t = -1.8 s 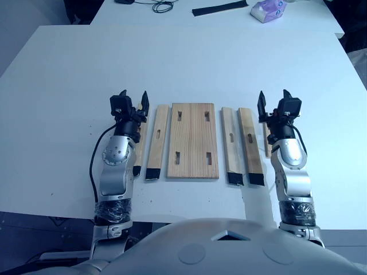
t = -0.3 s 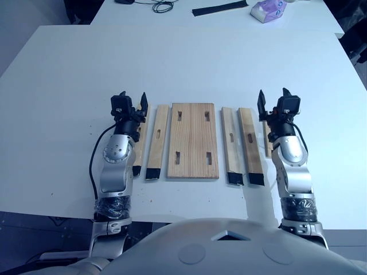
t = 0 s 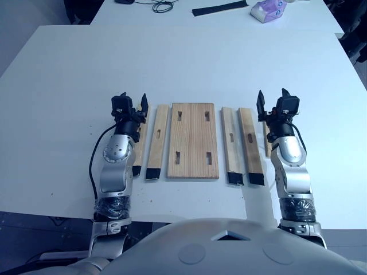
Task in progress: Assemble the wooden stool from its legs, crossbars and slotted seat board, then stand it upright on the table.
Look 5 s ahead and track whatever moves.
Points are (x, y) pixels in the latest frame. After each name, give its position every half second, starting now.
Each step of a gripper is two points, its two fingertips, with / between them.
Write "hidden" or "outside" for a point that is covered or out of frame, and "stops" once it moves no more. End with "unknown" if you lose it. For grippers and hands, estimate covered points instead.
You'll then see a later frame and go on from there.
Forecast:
short wooden crossbar with taped ends: hidden (117, 137) (117, 137) (117, 137) (117, 137) (115, 128) (114, 118) (144, 92) (211, 57) (236, 88) (246, 104)
left gripper: (126, 92)/(145, 93) (108, 110)/(130, 113) (103, 128)/(125, 136) (103, 129)/(122, 136) (107, 136)/(124, 140) (106, 129)/(121, 133) (105, 123)/(118, 125) (134, 99)/(144, 104) (196, 66)/(204, 77) (217, 94)/(221, 108) (225, 108)/(228, 123)
right gripper: (260, 89)/(282, 88) (271, 101)/(294, 101) (275, 110)/(298, 112) (273, 106)/(296, 108) (272, 104)/(295, 105) (276, 102)/(300, 102) (280, 99)/(305, 99) (270, 94)/(290, 89) (244, 90)/(252, 75) (236, 107)/(236, 86) (231, 116)/(229, 90)

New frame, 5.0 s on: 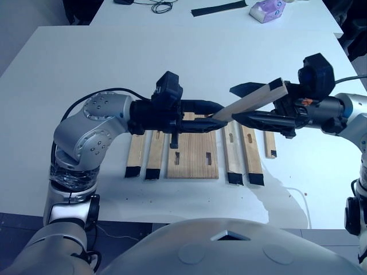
short wooden crossbar with taped ends: (246, 104) (241, 106) (239, 110) (243, 110) (265, 97) (266, 110) (268, 123) (268, 132) (263, 133) (257, 135) (252, 141)
slotted wooden leg with taped end: (251, 146) (251, 146) (251, 146) (251, 146) (251, 146) (251, 146) (252, 146) (252, 148) (252, 152) (247, 154) (243, 158)
left gripper: (225, 108)/(228, 123) (221, 109)/(224, 124) (221, 111)/(223, 126) (217, 115)/(219, 131) (204, 122)/(207, 140) (203, 121)/(208, 139) (203, 121)/(208, 138) (204, 121)/(209, 139) (208, 124)/(213, 142) stops
right gripper: (231, 116)/(229, 90) (237, 111)/(235, 90) (235, 115)/(234, 98) (238, 115)/(238, 101) (259, 101)/(261, 89) (261, 115)/(262, 103) (262, 129)/(262, 118) (263, 138)/(261, 127) (259, 138)/(256, 128) (252, 140)/(249, 130) (245, 149)/(243, 137)

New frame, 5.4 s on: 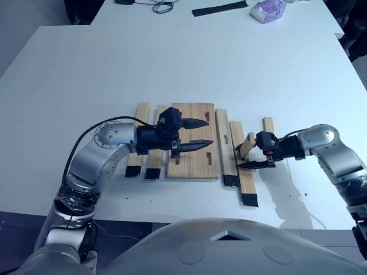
short wooden crossbar with taped ends: (247, 147) (247, 135) (249, 129) (249, 129) (249, 129) (250, 130) (251, 129) stops
slotted wooden leg with taped end: (243, 163) (243, 152) (244, 148) stops
left gripper: (209, 124)/(213, 142) (207, 122)/(211, 140) (206, 120)/(210, 138) (206, 120)/(210, 138) (207, 120)/(212, 137) (208, 120)/(212, 137) (208, 120)/(212, 138) (205, 121)/(210, 139) (203, 121)/(208, 138) (197, 122)/(204, 139) (195, 122)/(202, 139)
right gripper: (236, 166)/(236, 149) (237, 155)/(239, 132) (241, 134)/(245, 113) (243, 117)/(248, 97) (221, 97)/(227, 78) (220, 107)/(226, 88) (223, 106)/(227, 85) (229, 127)/(228, 101) (234, 163)/(239, 146) (241, 157)/(255, 142) (241, 153)/(260, 140)

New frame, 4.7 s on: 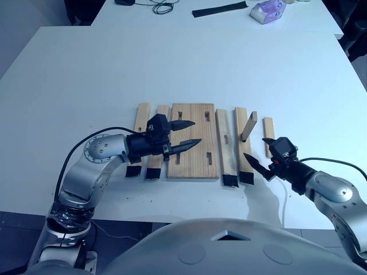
short wooden crossbar with taped ends: (249, 127) (249, 127) (249, 126) (250, 123) (251, 121) (260, 99) (280, 50) (287, 23) (272, 37) (263, 53) (262, 65)
slotted wooden leg with taped end: (244, 146) (244, 145) (244, 144) (244, 142) (244, 139) (242, 120) (235, 77) (221, 52) (201, 66) (193, 87) (194, 95)
left gripper: (195, 123)/(202, 140) (195, 122)/(202, 139) (196, 121)/(203, 138) (196, 120)/(203, 137) (197, 119)/(203, 135) (194, 109)/(201, 124) (188, 83)/(195, 97) (193, 71)/(198, 86) (209, 76)/(212, 97) (213, 80)/(218, 103) (213, 88)/(217, 107)
right gripper: (244, 153)/(262, 139) (239, 154)/(259, 142) (236, 157)/(254, 144) (239, 154)/(256, 144) (242, 151)/(257, 143) (245, 138)/(258, 129) (245, 109)/(259, 95) (244, 98)/(255, 80) (237, 116)/(243, 95) (228, 130)/(234, 108) (227, 137)/(232, 114)

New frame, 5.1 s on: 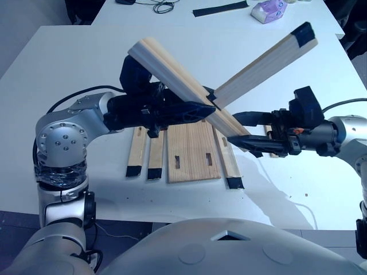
short wooden crossbar with taped ends: (262, 68) (256, 66) (205, 108) (195, 129) (192, 134) (192, 141) (191, 147) (190, 153) (190, 148) (193, 141) (200, 132)
slotted wooden leg with taped end: (194, 96) (188, 88) (154, 109) (151, 131) (149, 135) (148, 140) (146, 145) (144, 151) (147, 147) (153, 139) (161, 129)
slotted wooden seat board: (191, 143) (191, 143) (191, 143) (191, 143) (191, 143) (191, 143) (191, 145) (190, 146) (187, 141) (188, 135) (193, 129)
left gripper: (213, 90)/(217, 108) (208, 84)/(210, 100) (172, 108)/(175, 127) (166, 126)/(170, 145) (164, 131)/(167, 149) (164, 136)/(165, 155) (163, 140)/(164, 160) (163, 145)/(162, 166) (163, 140)/(164, 160) (168, 134)/(169, 152) (175, 125)/(175, 143)
right gripper: (227, 139)/(232, 115) (233, 153)/(235, 124) (249, 153)/(259, 121) (248, 155)/(261, 124) (248, 154)/(261, 123) (247, 154)/(261, 123) (247, 153)/(261, 122) (247, 152)/(261, 121) (246, 152)/(260, 120) (244, 153)/(257, 120) (241, 155)/(253, 121)

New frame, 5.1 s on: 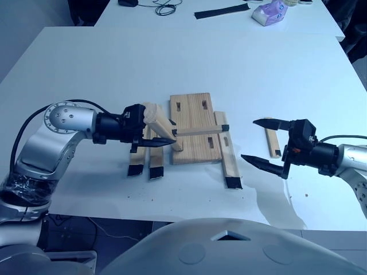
slotted wooden leg with taped end: (138, 139) (138, 139) (138, 139) (138, 139) (138, 139) (131, 136) (133, 133) (118, 81) (152, 53) (222, 50) (251, 78)
left gripper: (176, 124)/(177, 141) (177, 125)/(178, 142) (162, 132)/(167, 151) (127, 135)/(140, 147) (130, 150)/(147, 155) (122, 142)/(137, 147) (123, 138)/(137, 143) (106, 92)/(122, 96) (133, 66)/(148, 81) (192, 61)/(204, 94) (206, 92)/(214, 125)
right gripper: (241, 155)/(252, 121) (237, 158)/(249, 125) (238, 158)/(251, 126) (242, 164)/(258, 133) (241, 162)/(257, 131) (239, 164)/(255, 133) (239, 161)/(256, 130) (252, 148)/(268, 120) (275, 124)/(282, 91) (305, 95)/(294, 51) (276, 113)/(281, 73)

